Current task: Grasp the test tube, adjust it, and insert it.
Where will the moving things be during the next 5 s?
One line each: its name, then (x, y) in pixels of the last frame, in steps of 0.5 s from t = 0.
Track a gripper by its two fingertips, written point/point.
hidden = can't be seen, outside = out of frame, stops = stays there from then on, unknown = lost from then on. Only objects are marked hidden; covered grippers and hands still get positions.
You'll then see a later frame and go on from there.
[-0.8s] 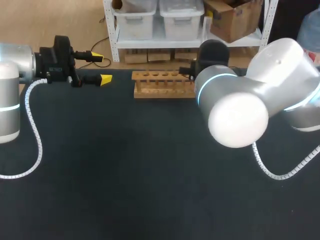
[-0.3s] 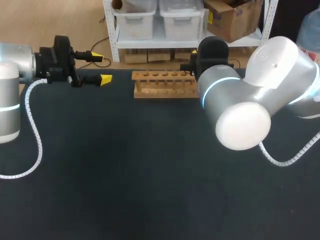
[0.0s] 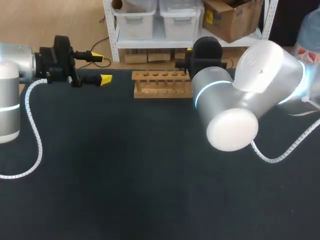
clear glass test tube: (195, 37) (193, 36) (191, 37) (190, 39) (189, 41) (188, 45) (187, 50) (186, 55) (184, 62) stops
robot's right gripper: (191, 50)/(198, 50) (188, 46)/(194, 47) (185, 46)/(192, 46) (185, 48)/(191, 48) (184, 49)/(190, 49) (184, 54)/(190, 54) (182, 59)/(188, 60) (181, 64)/(187, 64) (180, 68)/(186, 68) (176, 68)/(187, 68) (172, 64)/(198, 66)

